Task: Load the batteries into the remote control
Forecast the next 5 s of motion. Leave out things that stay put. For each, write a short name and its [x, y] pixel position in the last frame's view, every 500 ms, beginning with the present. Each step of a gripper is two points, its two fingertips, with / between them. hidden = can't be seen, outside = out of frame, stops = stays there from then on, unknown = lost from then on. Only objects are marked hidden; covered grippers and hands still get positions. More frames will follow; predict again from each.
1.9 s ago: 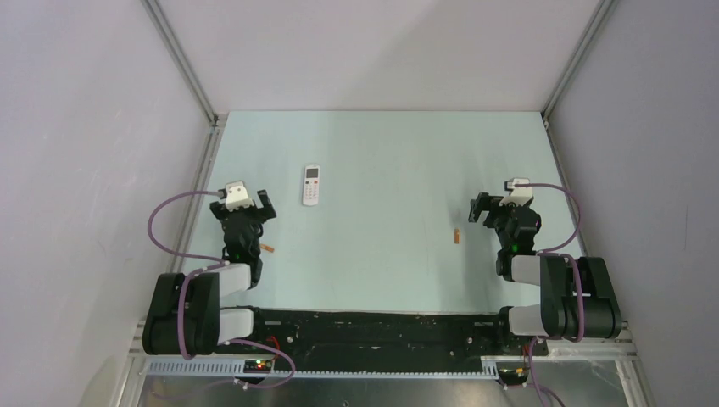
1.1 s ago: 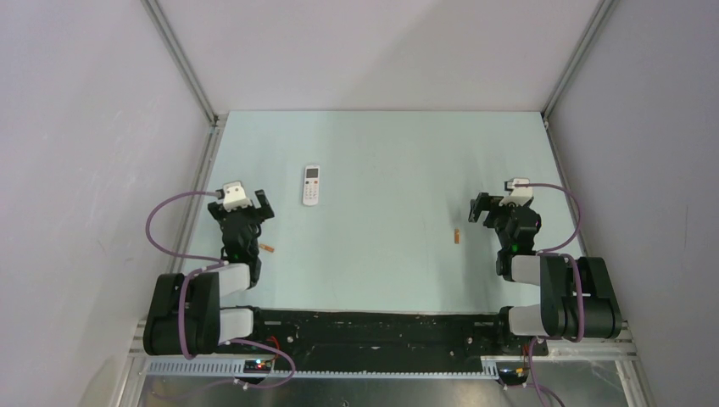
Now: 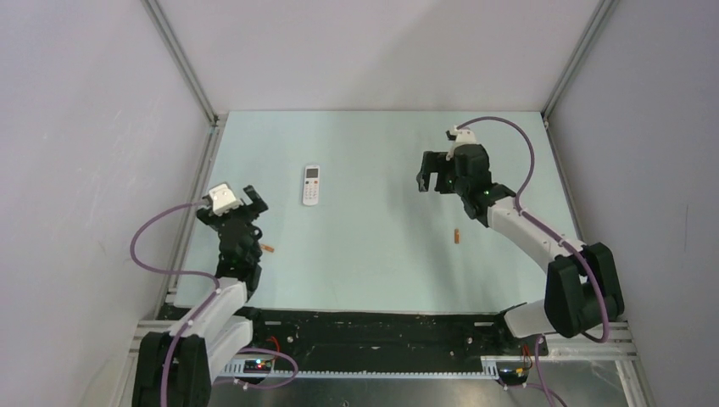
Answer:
white remote control: [311, 186] [311, 186] [311, 186] [311, 186] [311, 186] [311, 186] [313, 187] [324, 190] hidden [358, 218] [389, 255]
robot's left gripper: [217, 200]/[247, 186] [221, 203]/[250, 187] [219, 206]/[246, 187] [217, 210]/[242, 190] [217, 210]/[241, 190] [219, 210]/[243, 189] [219, 210]/[242, 190] [220, 211]/[244, 191] [223, 212]/[246, 192] [256, 209]/[277, 190] [324, 233]/[336, 222]
robot's right gripper: [419, 176]/[449, 175] [409, 180]/[434, 184] [336, 170]/[364, 168] [308, 176]/[335, 178] [305, 181]/[330, 183] [303, 186]/[327, 186] [309, 194]/[323, 192] [321, 198]/[343, 193] [335, 204]/[349, 201] [361, 223]/[376, 216] [394, 277]/[408, 267]

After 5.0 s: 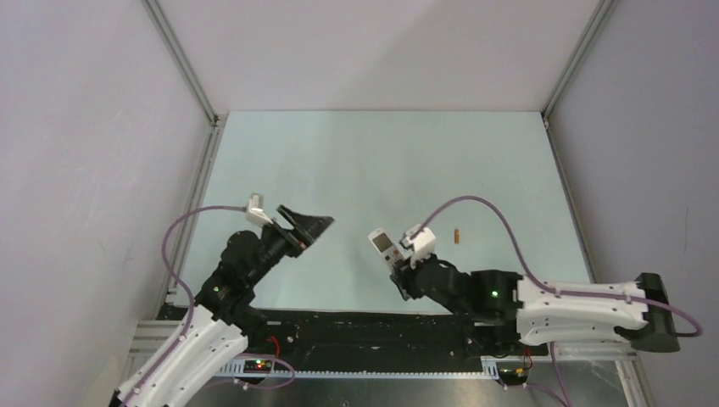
white remote control: [389, 253] [389, 276] [384, 278] [382, 278] [368, 277] [364, 277] [363, 277] [362, 280] [374, 264] [373, 259] [366, 264]
robot's left gripper: [319, 230]/[331, 218] [358, 258]/[373, 249] [367, 259]/[378, 253] [376, 258]/[378, 257] [361, 253]/[363, 253] [360, 253]/[361, 253] [361, 253]/[362, 254] [359, 254]/[360, 255] [359, 255]/[368, 255] [348, 257]/[362, 250] [350, 259]/[365, 252]
robot's right gripper: [393, 275]/[407, 265] [395, 299]/[409, 288] [385, 298]/[399, 287] [381, 297]/[395, 286] [380, 295]/[402, 277] [377, 295]/[387, 280] [367, 304]/[371, 291] [369, 298]/[369, 294] [380, 282]/[384, 278] [383, 277]/[388, 271] [377, 271]/[382, 266]

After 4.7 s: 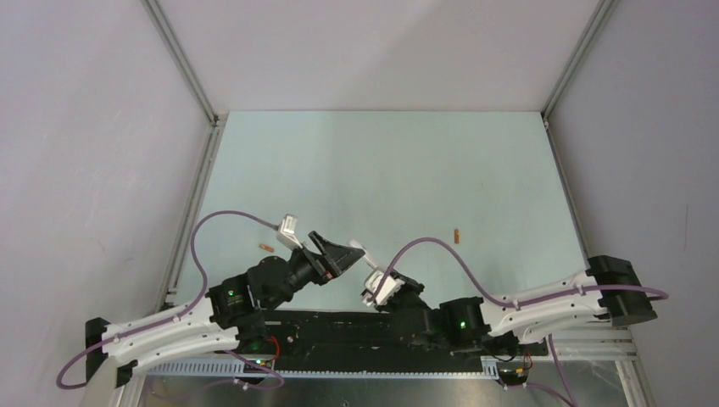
white remote control: [370, 261] [365, 265] [359, 270] [358, 272] [357, 274] [356, 276] [360, 280] stops
robot's left gripper: [347, 258]/[362, 250] [351, 259]/[363, 252] [352, 258]/[361, 253] [355, 257]/[358, 254] [350, 256]/[353, 254] [350, 257]/[353, 257] [361, 264]/[364, 266] [363, 264]/[366, 266] [363, 263]/[366, 265] [365, 262]/[368, 265] [368, 266]/[371, 268]
robot's right gripper: [382, 274]/[388, 268] [376, 271]/[380, 266] [375, 278]/[379, 273] [374, 282]/[378, 277] [355, 300]/[378, 269] [363, 300]/[385, 266] [355, 308]/[376, 275] [361, 299]/[374, 279] [363, 296]/[373, 280] stops

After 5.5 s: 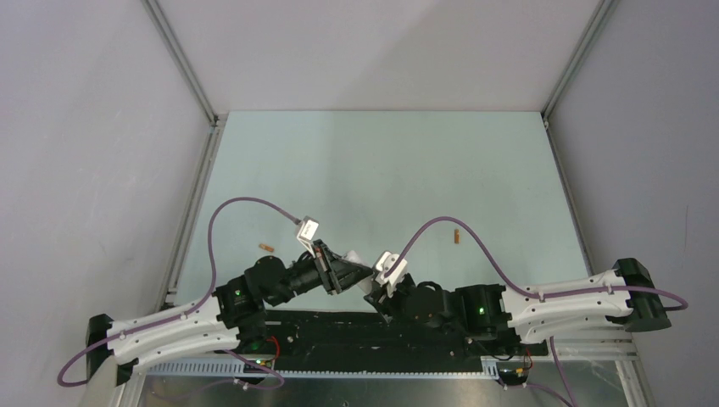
white remote control: [364, 278] [364, 278] [364, 277] [360, 272] [350, 268] stops
white battery cover: [370, 287] [370, 287] [370, 286] [370, 280] [361, 274] stops
robot's left gripper: [368, 266]/[371, 268] [367, 264]/[370, 267] [365, 263]/[368, 265] [356, 259]/[358, 261] [342, 253]/[344, 254] [336, 252]/[337, 252] stops
robot's right gripper: [366, 295]/[377, 279] [367, 295]/[377, 279] [363, 298]/[380, 275] [374, 281]/[395, 261] [397, 274]/[408, 267] [388, 277]/[396, 274] [382, 276]/[388, 275] [375, 277]/[380, 276] stops

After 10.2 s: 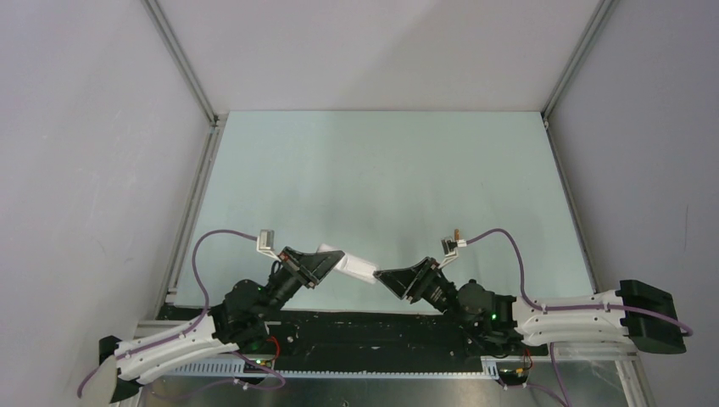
white remote control: [348, 264] [348, 264] [349, 265] [349, 265] [350, 264] [343, 259] [332, 253] [329, 254] stops
robot's left gripper: [342, 251]/[343, 251] [343, 252]/[343, 251] [342, 252]/[343, 251] [343, 252]/[344, 252] [345, 253]/[345, 253] [337, 250]/[339, 249] [322, 238]/[324, 237] stops
robot's right gripper: [376, 272]/[382, 271] [377, 271]/[382, 271] [379, 270]/[384, 270] [380, 271]/[386, 272] [381, 272]/[387, 272] [398, 270]/[406, 270] [379, 276]/[398, 273] [368, 287]/[386, 283] [352, 286]/[367, 281] [341, 285]/[355, 278] [332, 268]/[346, 260]

